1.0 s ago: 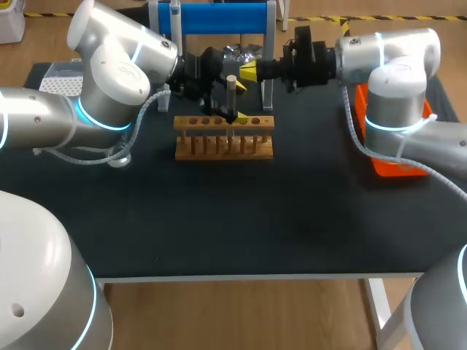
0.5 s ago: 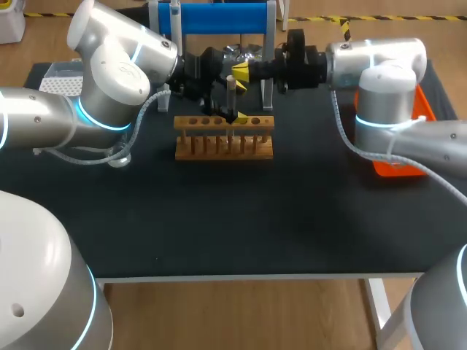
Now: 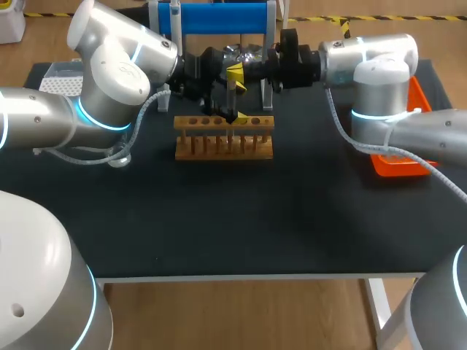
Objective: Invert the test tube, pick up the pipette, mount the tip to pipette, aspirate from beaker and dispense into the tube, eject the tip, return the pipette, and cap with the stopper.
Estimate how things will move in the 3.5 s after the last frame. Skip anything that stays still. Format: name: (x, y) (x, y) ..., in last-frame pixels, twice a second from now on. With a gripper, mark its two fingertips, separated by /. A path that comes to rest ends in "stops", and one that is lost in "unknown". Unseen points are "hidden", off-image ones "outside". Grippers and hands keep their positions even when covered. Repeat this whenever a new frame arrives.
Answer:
robot's left gripper: (246, 93)/(248, 118) (246, 93)/(248, 118) (246, 93)/(248, 118) (246, 93)/(248, 118) (246, 93)/(248, 118) (246, 93)/(248, 118) (244, 92)/(247, 117) (228, 85)/(233, 110)
robot's right gripper: (224, 74)/(224, 74) (222, 74)/(222, 74) (222, 77)/(222, 77) (225, 69)/(225, 69) (250, 73)/(250, 58) (279, 93)/(280, 69) stops

